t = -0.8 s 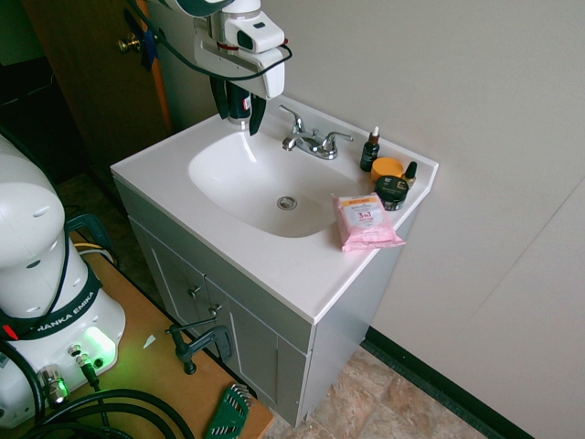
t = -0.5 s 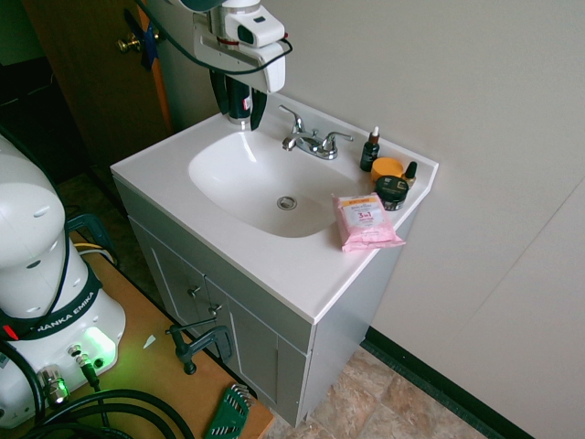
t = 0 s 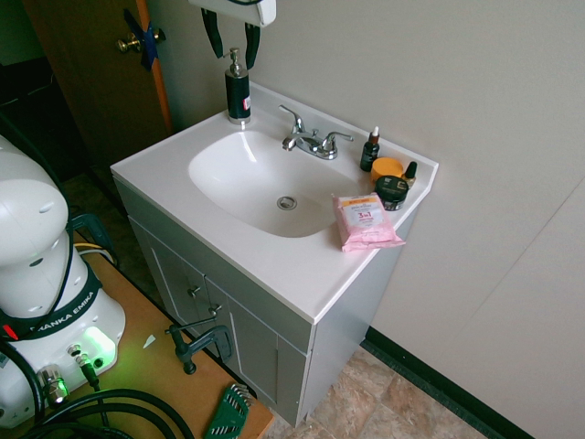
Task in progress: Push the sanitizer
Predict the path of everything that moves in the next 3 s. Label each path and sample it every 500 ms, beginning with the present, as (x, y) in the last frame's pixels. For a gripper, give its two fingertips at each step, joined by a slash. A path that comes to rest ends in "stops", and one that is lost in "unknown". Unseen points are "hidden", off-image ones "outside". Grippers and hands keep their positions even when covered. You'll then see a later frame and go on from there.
gripper: (252, 61)/(224, 50) (245, 43)/(219, 34) (238, 37)/(224, 33) (241, 40)/(238, 40) (238, 44)/(238, 44) (232, 52)/(232, 52) (242, 14)/(242, 14)

